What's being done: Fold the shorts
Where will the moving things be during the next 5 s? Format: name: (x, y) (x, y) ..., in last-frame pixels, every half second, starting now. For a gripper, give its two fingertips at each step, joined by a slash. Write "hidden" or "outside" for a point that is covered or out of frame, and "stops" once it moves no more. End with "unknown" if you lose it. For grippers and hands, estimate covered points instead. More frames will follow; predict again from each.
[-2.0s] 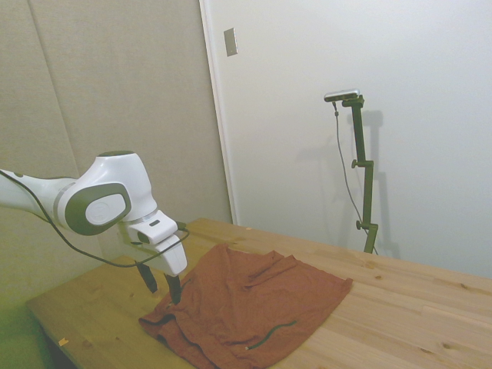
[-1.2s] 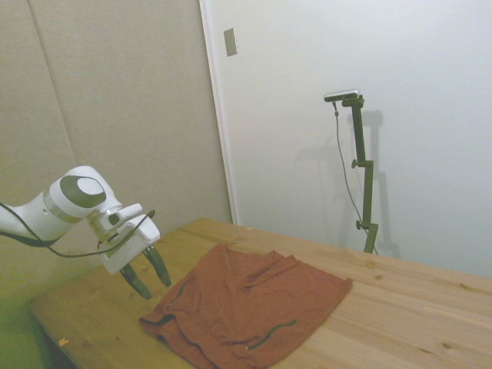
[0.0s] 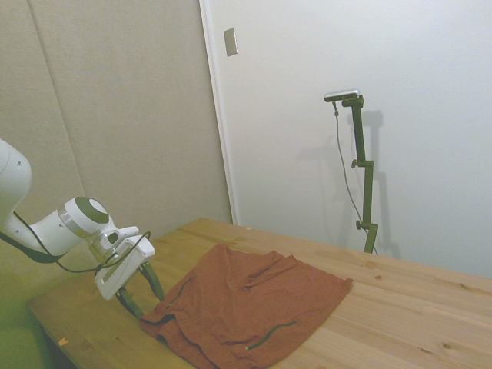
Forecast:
rust-red shorts: (243, 306) (243, 306) (243, 306) (243, 306) (242, 306) (241, 305) (246, 305) (253, 308) stops
gripper: (160, 297)/(143, 315) (162, 303)/(144, 321) (159, 309)/(148, 320) (156, 314)/(152, 318) (149, 306)/(149, 306) (150, 288)/(150, 288) (174, 273)/(174, 273) (200, 279)/(200, 279) (212, 320)/(212, 320) (210, 335)/(210, 335) (217, 360)/(210, 353)

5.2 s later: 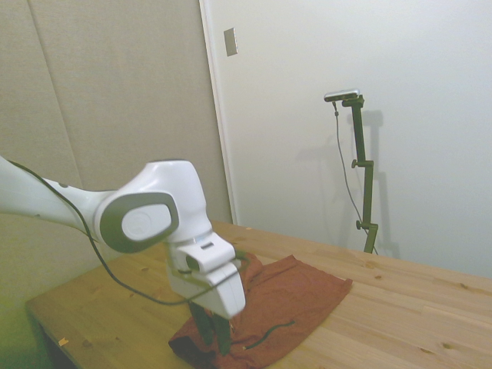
gripper: (221, 354)/(211, 346) (206, 271)/(186, 282) (197, 268)/(179, 285) (199, 271)/(181, 288) (204, 271)/(187, 286) (199, 277)/(188, 285) (204, 284)/(200, 286) (206, 283)/(206, 283) (226, 253)/(226, 253) (263, 244)/(263, 244) (299, 251)/(299, 251)

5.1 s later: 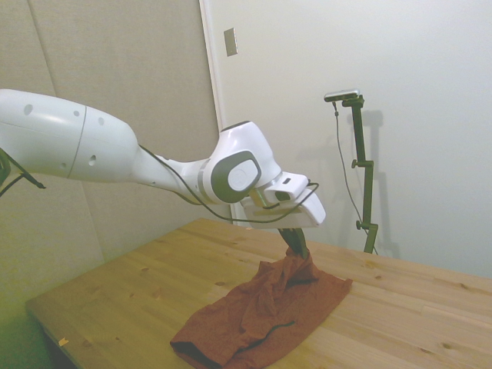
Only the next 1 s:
gripper: (302, 254)/(302, 254) (328, 261)/(322, 259) (298, 277)/(278, 267)

